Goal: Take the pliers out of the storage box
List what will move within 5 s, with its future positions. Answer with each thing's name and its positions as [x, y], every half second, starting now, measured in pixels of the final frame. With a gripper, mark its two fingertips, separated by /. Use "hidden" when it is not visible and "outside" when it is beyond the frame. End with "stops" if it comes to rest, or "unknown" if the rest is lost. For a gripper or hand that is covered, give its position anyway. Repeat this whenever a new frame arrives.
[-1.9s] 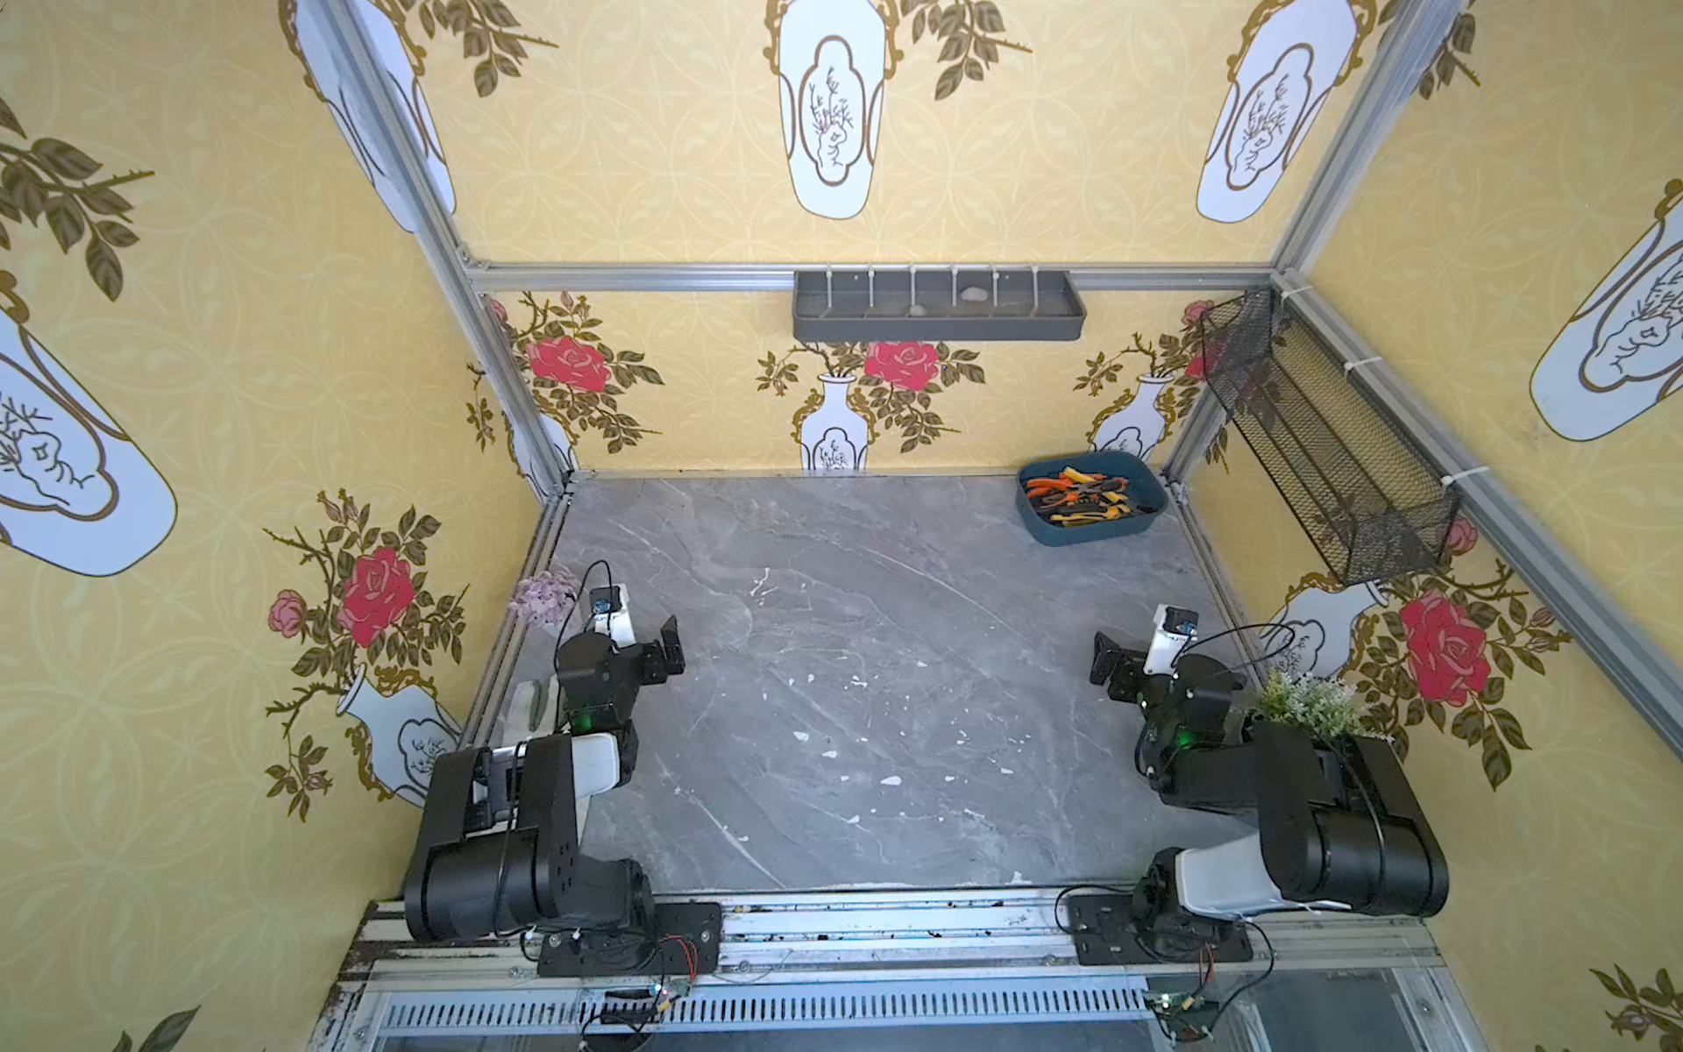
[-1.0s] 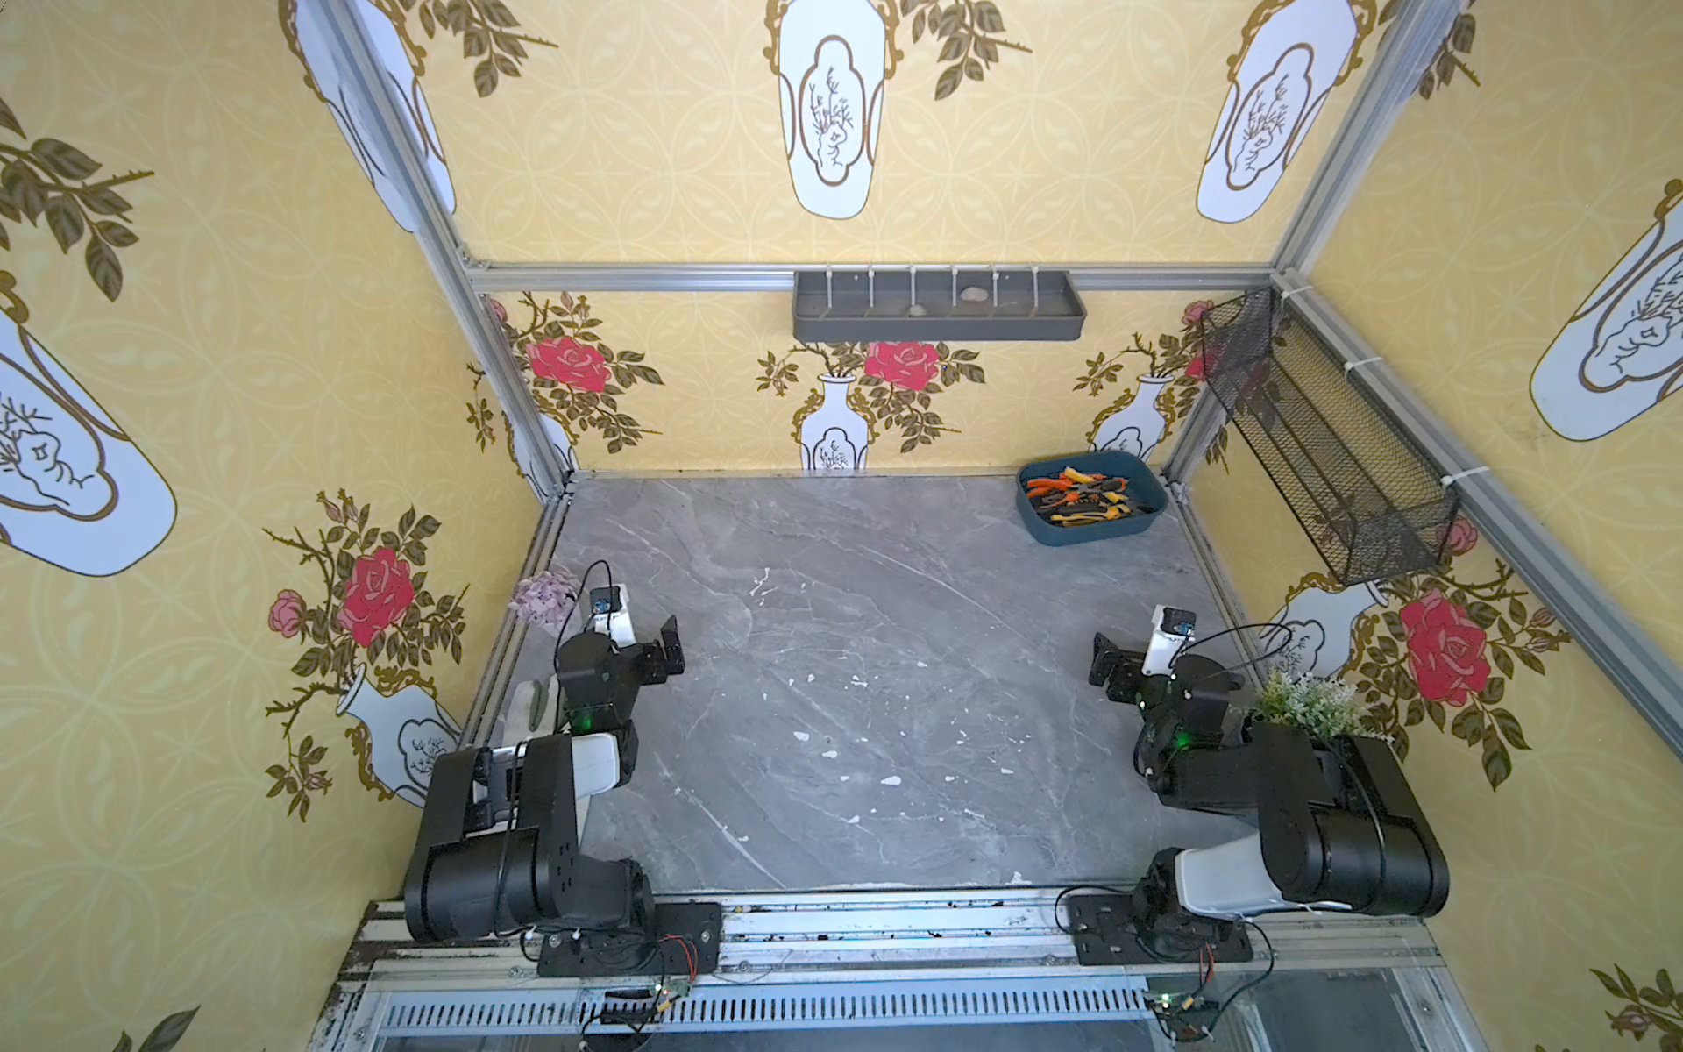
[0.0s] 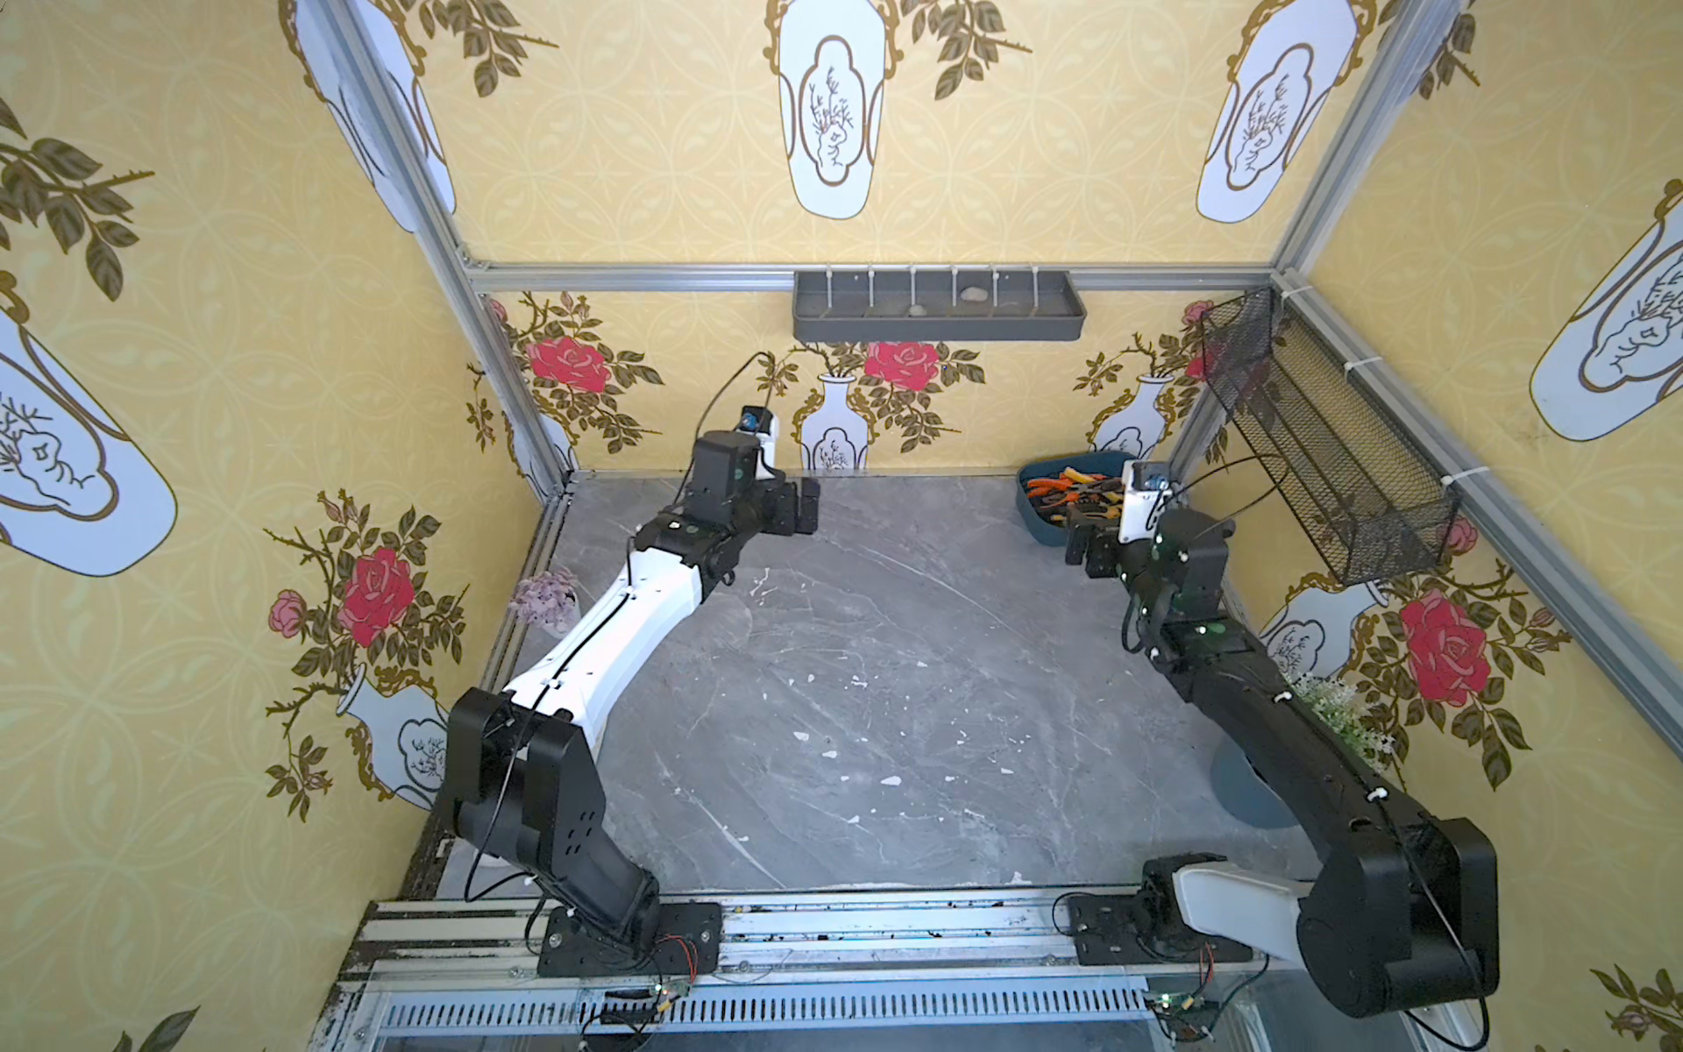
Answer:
teal storage box: [1089, 497] [1089, 497] [1089, 497] [1089, 497] [1080, 503] [1065, 513] [980, 549] [877, 599] [818, 642] stops
yellow-orange and black pliers: [1086, 508] [1086, 508] [1086, 508] [1086, 508] hidden hidden hidden hidden hidden [841, 652] [841, 652]
red-orange long-nose pliers: [1060, 487] [1060, 487] [1060, 487] [1060, 487] [1052, 492] [1039, 502] [956, 542] [855, 611] [799, 665] stops
robot's left gripper: [750, 482]/[816, 489] [800, 534]/[868, 542] [779, 564]/[848, 567] [781, 575]/[849, 579] [782, 578]/[850, 584] [773, 584]/[841, 590] [765, 589]/[835, 592] [697, 603]/[768, 593] [663, 641]/[731, 619] [720, 648]/[765, 641] [749, 631]/[772, 628]
robot's right gripper: [1072, 514]/[1141, 508] [1087, 450]/[1125, 473] [1068, 507]/[1085, 531] [1059, 518]/[1074, 540] [1054, 522]/[1070, 542] [1032, 534]/[1050, 551] [970, 579]/[993, 593] [873, 644]/[900, 646] [843, 684]/[875, 677] [952, 635]/[980, 640] [965, 636]/[991, 642]

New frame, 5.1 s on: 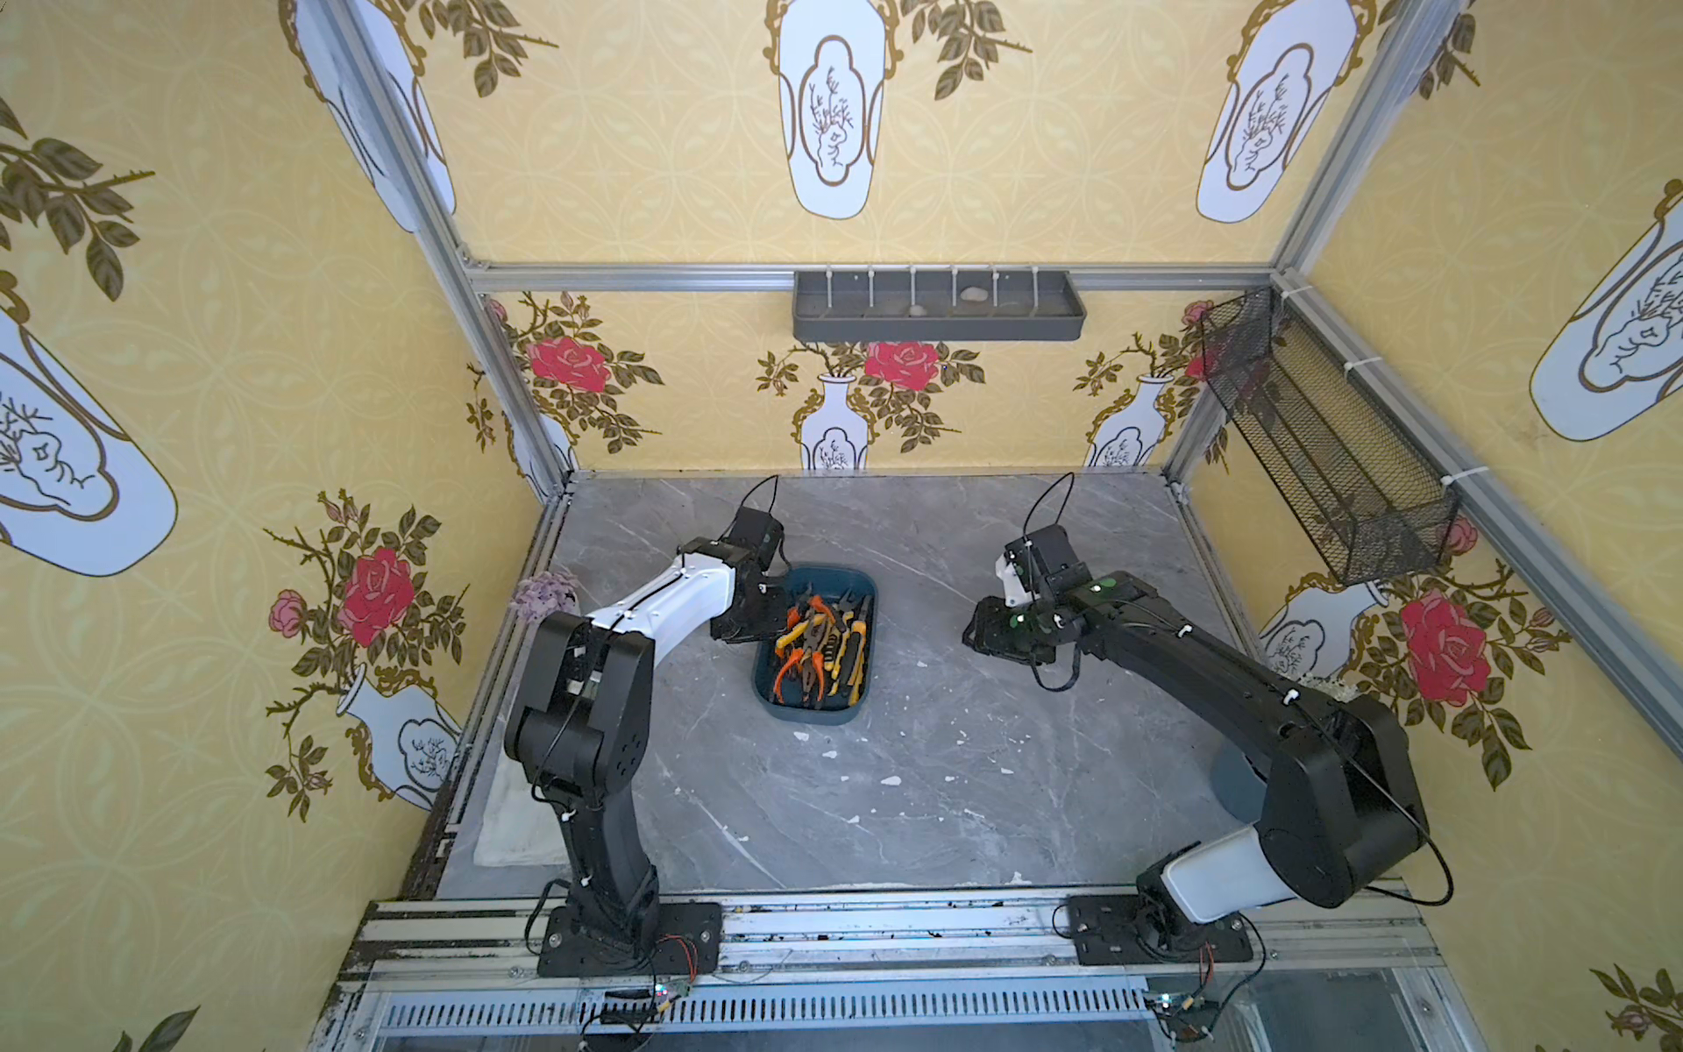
teal storage box: [818, 642] [818, 642] [794, 639] [759, 636] [743, 634] stops
yellow-orange and black pliers: [841, 652] [841, 652] [818, 652] [783, 649] [767, 644] stops
red-orange long-nose pliers: [799, 665] [802, 665] [776, 660] [743, 660] [725, 657] stops
robot's left gripper: [751, 633]/[770, 631] [765, 638]/[769, 637] [744, 626]/[747, 627] [706, 630]/[709, 630] [687, 627]/[691, 626] [676, 622]/[695, 621] [708, 553]/[772, 560] [737, 580]/[805, 592] [750, 598]/[815, 607] [749, 641]/[811, 660] [734, 643]/[783, 663]
robot's right gripper: [964, 638]/[991, 644] [965, 644]/[991, 651] [968, 653]/[993, 660] [965, 656]/[991, 663] [966, 662]/[992, 669] [966, 662]/[993, 670] [941, 650]/[980, 650] [931, 641]/[995, 633] [949, 647]/[1015, 656] [959, 674]/[1023, 686] [953, 684]/[1016, 693]

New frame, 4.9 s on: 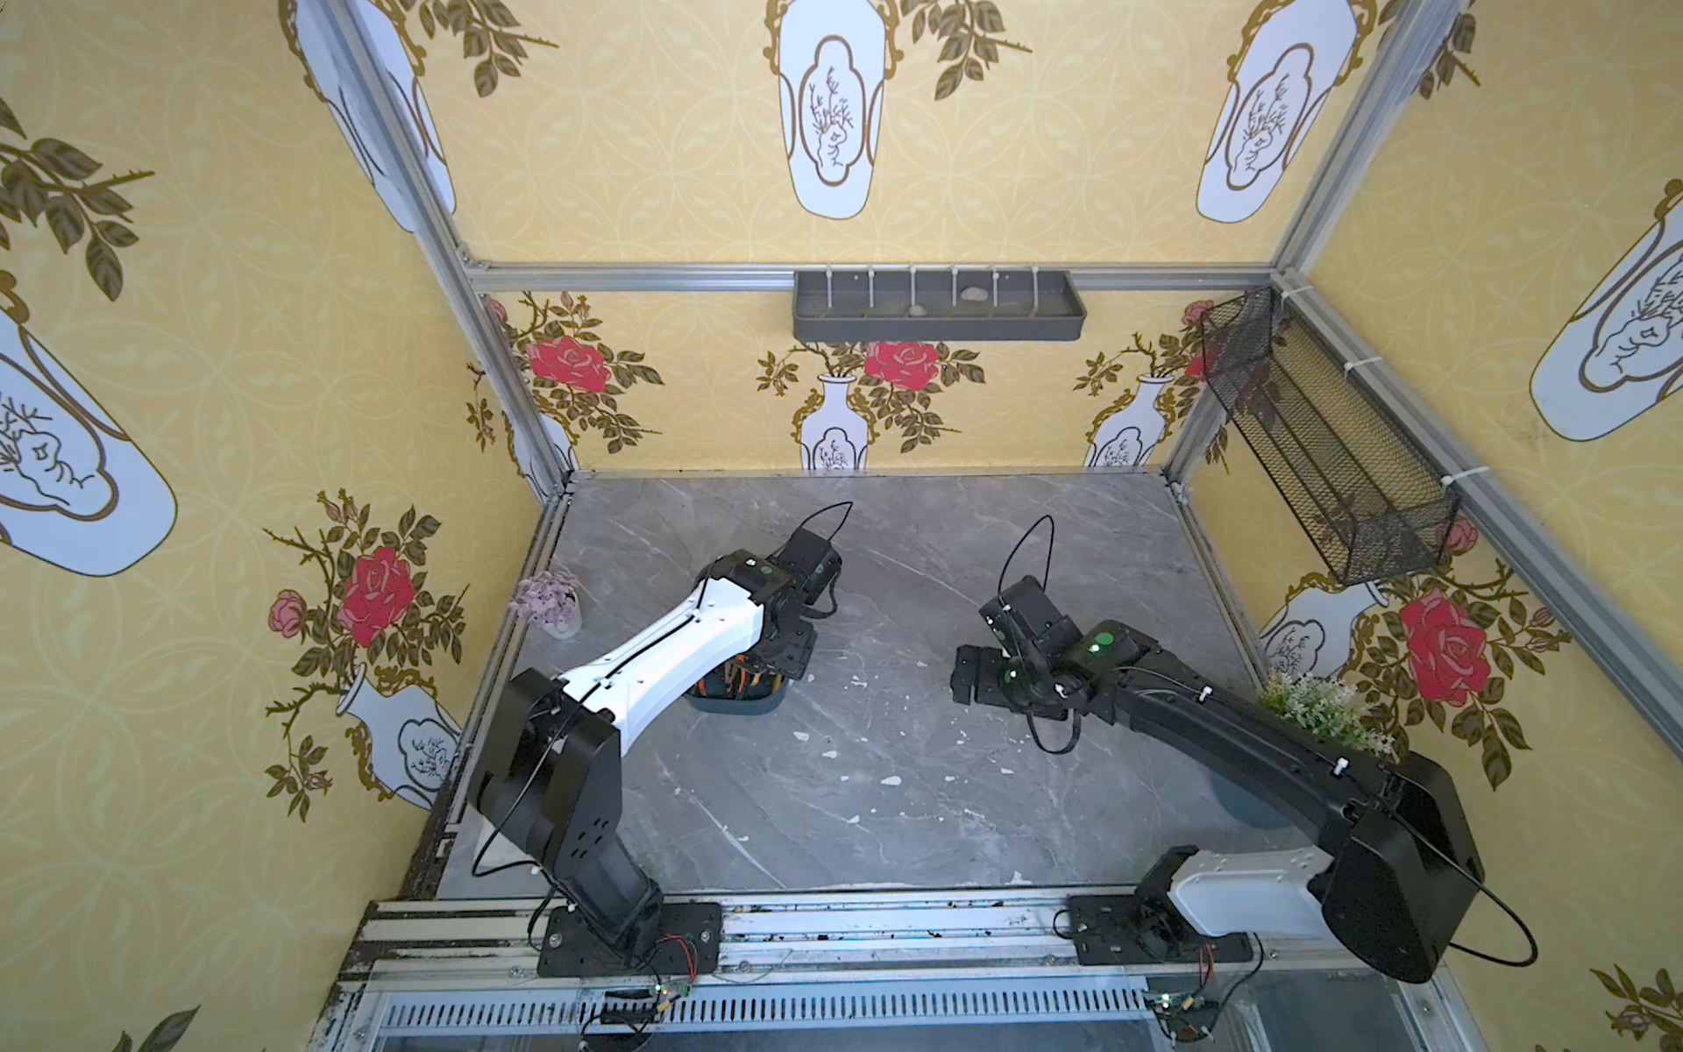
yellow-orange and black pliers: [763, 644] [763, 644] [763, 644] [763, 644] [766, 646] [773, 647] [781, 647] [794, 642] [807, 636] stops
robot's left gripper: [736, 641]/[787, 660] [737, 648]/[778, 665] [744, 650]/[767, 660] [749, 655]/[759, 660] [747, 642]/[758, 646] [731, 631]/[742, 634] [740, 645]/[752, 647] [756, 643]/[767, 644] [770, 639]/[780, 640] stops
robot's right gripper: [955, 682]/[1018, 692] [948, 683]/[1011, 691] [951, 676]/[1014, 683] [951, 674]/[1014, 680] [944, 671]/[1007, 677] [939, 670]/[1002, 676] [915, 651]/[970, 658] [867, 601]/[888, 621] [856, 577]/[854, 603] [834, 577]/[834, 600] [829, 586]/[829, 589]

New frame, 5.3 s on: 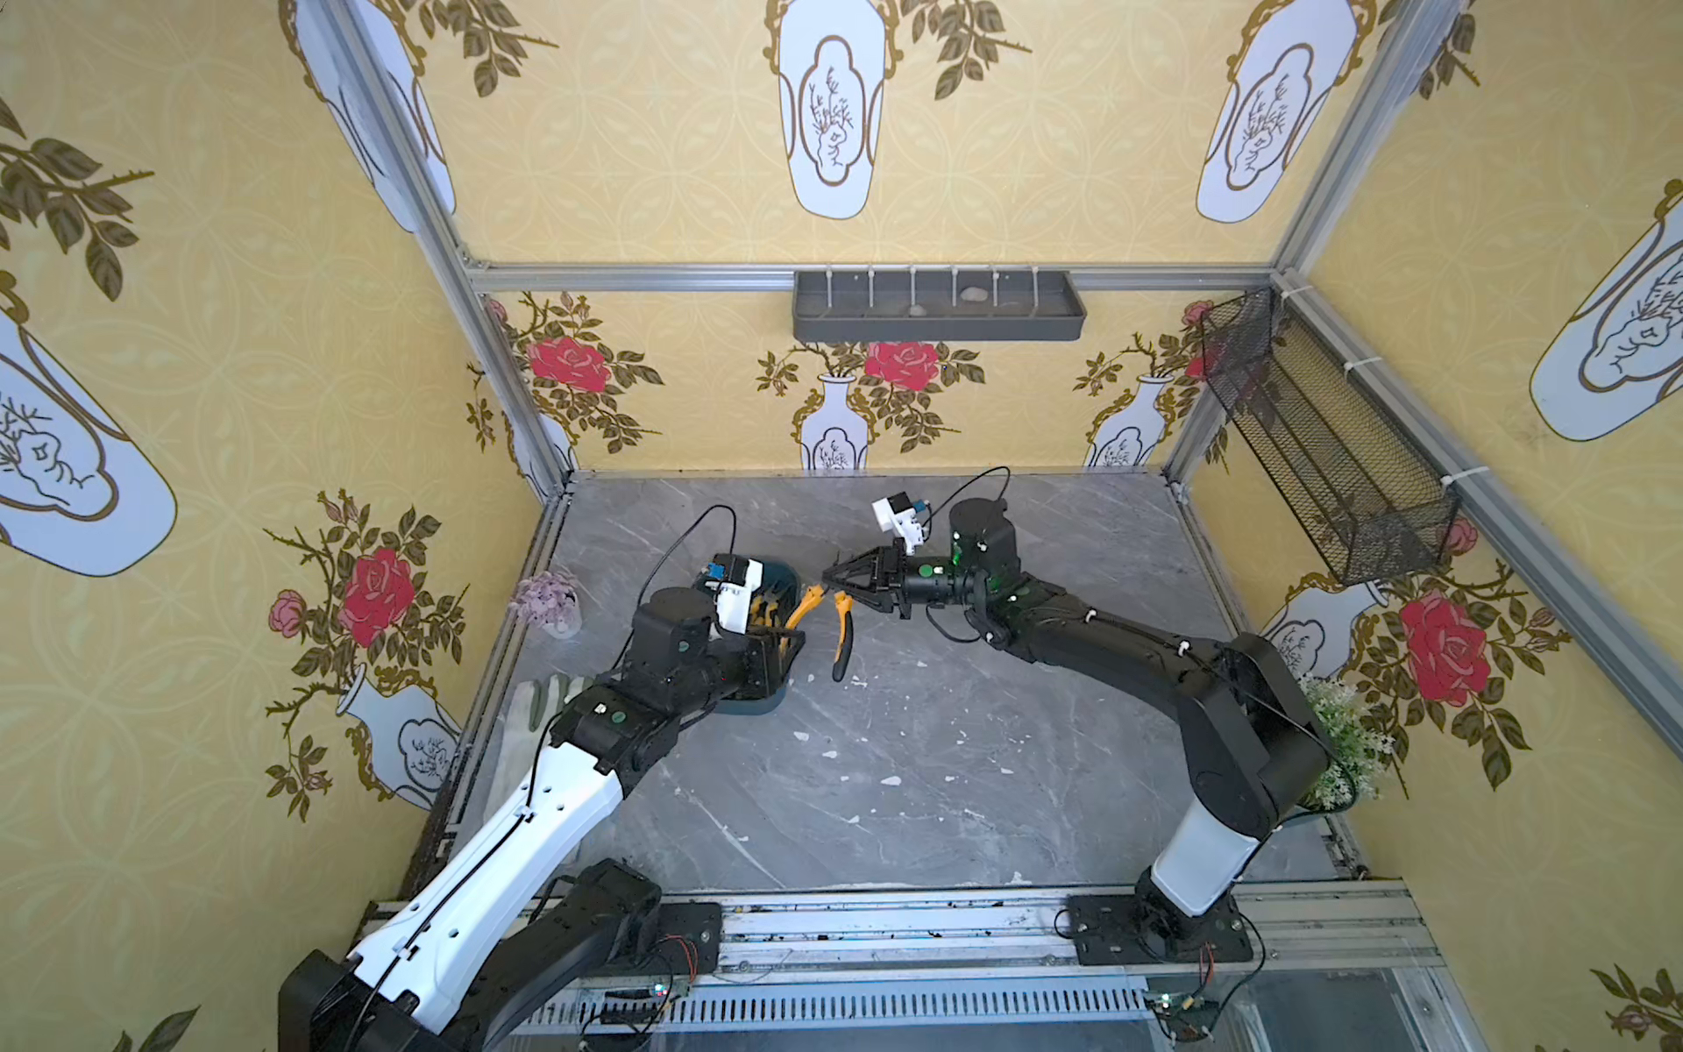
robot's left gripper: [782, 634]/[803, 638] [790, 627]/[826, 636] [795, 651]/[819, 659] [798, 651]/[817, 657] [800, 654]/[827, 662] [810, 659]/[817, 661] [805, 661]/[813, 664] [799, 657]/[807, 660] [775, 647]/[783, 650] stops
robot's right gripper: [829, 576]/[830, 578] [848, 585]/[850, 586] [850, 583]/[853, 585] [837, 594]/[840, 595] [840, 586]/[843, 587] [841, 586]/[844, 587] [844, 581]/[862, 588] [850, 579]/[879, 590] [858, 553]/[896, 571] [838, 560]/[869, 580] [815, 576]/[844, 594]

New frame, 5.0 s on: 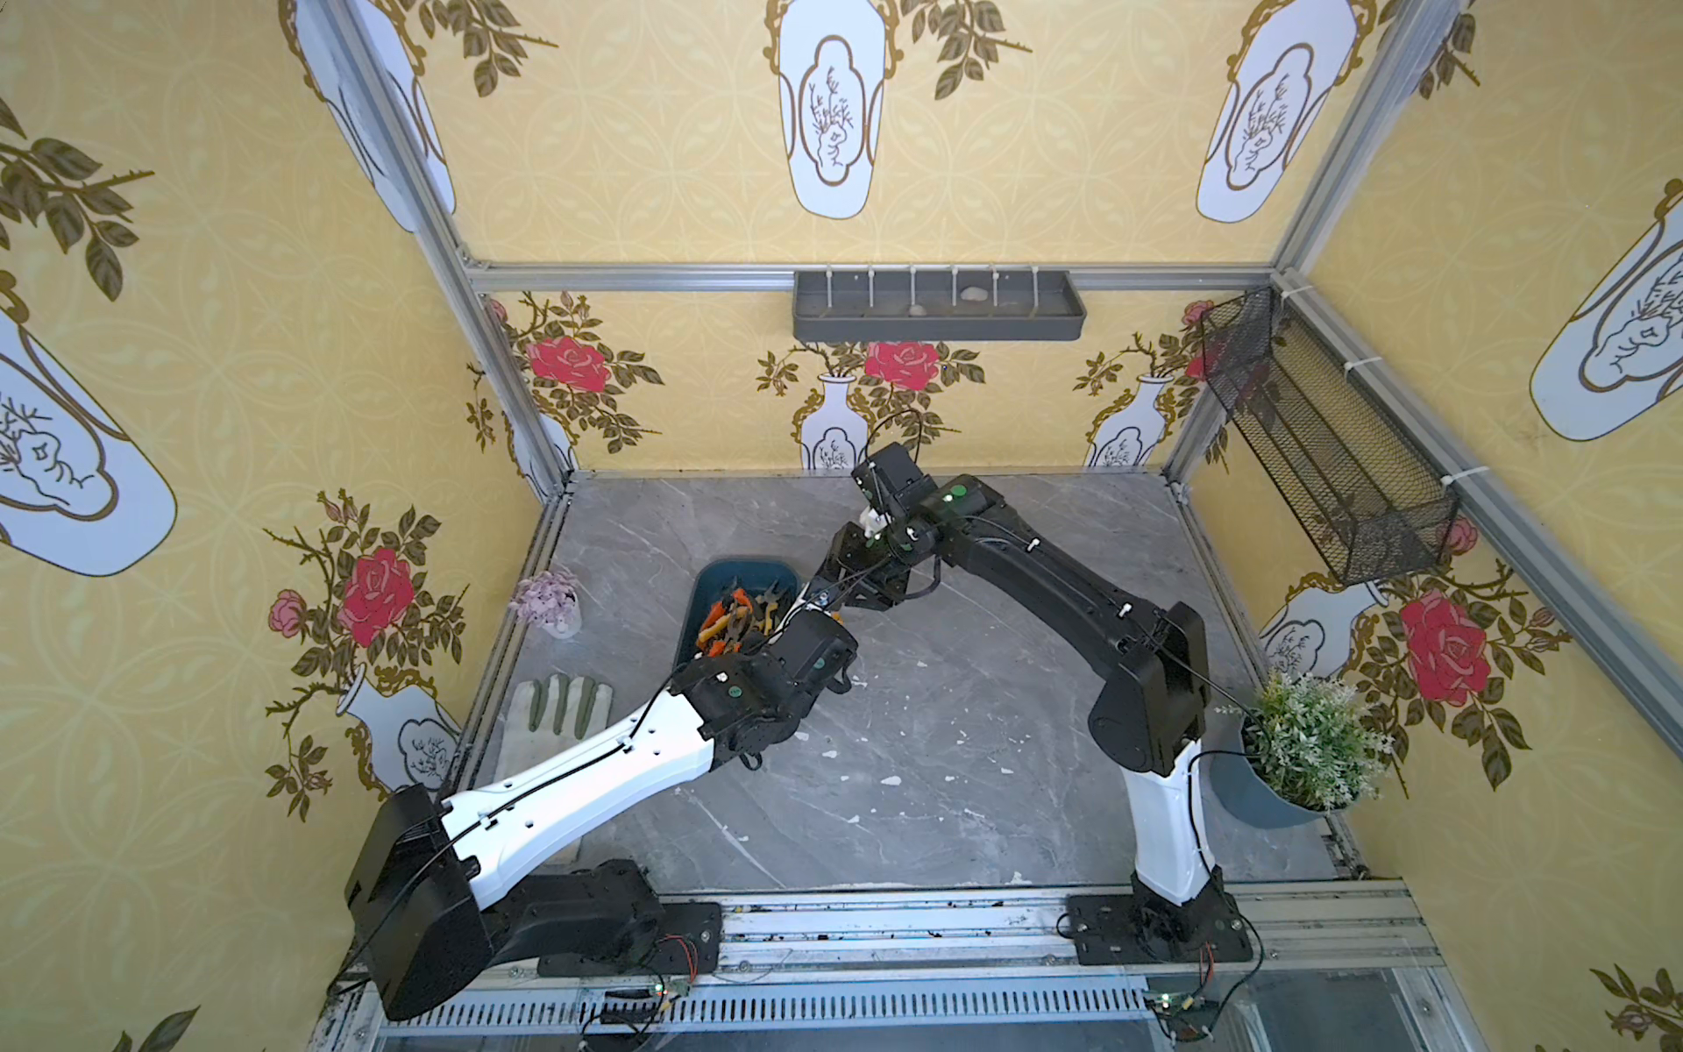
yellow-orange and black pliers: [826, 610] [831, 610] [836, 610] [964, 579] [1023, 596] [1040, 593] [1055, 588] [1050, 588] [1052, 589] [1052, 589] hidden
robot's left gripper: [779, 644]/[788, 648] [780, 639]/[788, 644] [780, 629]/[832, 658] [760, 629]/[830, 652] [763, 658]/[830, 681] [775, 661]/[839, 684] [775, 661]/[840, 683] [776, 659]/[841, 681] [776, 659]/[841, 681] [763, 640]/[827, 655] [712, 617]/[759, 617]
robot's right gripper: [815, 576]/[844, 594] [820, 586]/[835, 595] [831, 584]/[844, 590] [985, 536]/[999, 538] [1017, 555]/[1030, 555] [1025, 561]/[1037, 561] [1049, 558]/[1062, 558] [1032, 558]/[1052, 558] [1027, 556]/[1057, 556] [978, 471]/[1019, 463] [985, 576]/[1028, 570]

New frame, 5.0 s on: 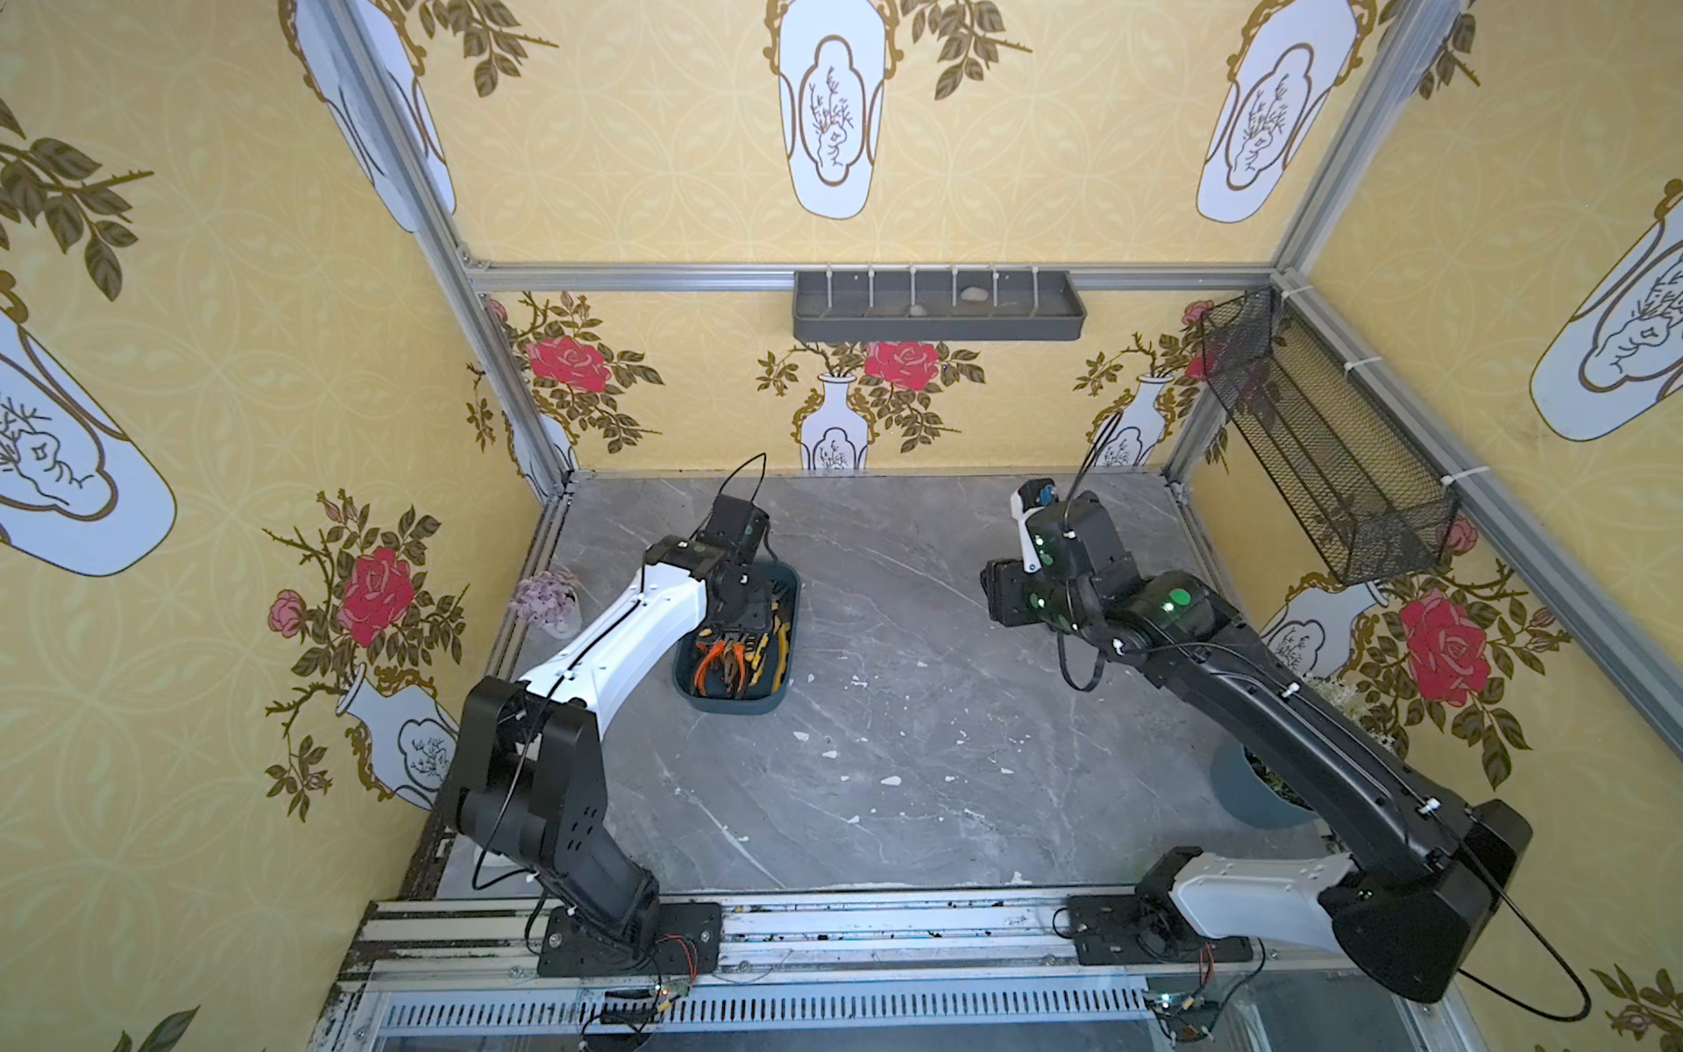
red-orange long-nose pliers: [720, 657] [720, 657] [720, 657] [720, 657] [720, 657] [727, 645] [764, 629] [794, 615] stops
robot's left gripper: [712, 617]/[759, 618] [729, 614]/[774, 613] [708, 668]/[755, 670] [684, 672]/[720, 671] [693, 679]/[714, 679] [695, 678]/[702, 677] [701, 645]/[709, 645] [748, 624]/[755, 627] [748, 624]/[755, 627] [747, 626]/[754, 629] [736, 635]/[743, 639]
robot's right gripper: [985, 576]/[1028, 570] [1003, 595]/[1046, 591] [996, 603]/[1038, 598] [997, 605]/[1039, 601] [999, 608]/[1040, 603] [1000, 608]/[1041, 604] [964, 582]/[1004, 579] [843, 539]/[881, 550] [787, 536]/[825, 550] [781, 545]/[810, 555] [789, 567]/[804, 572]

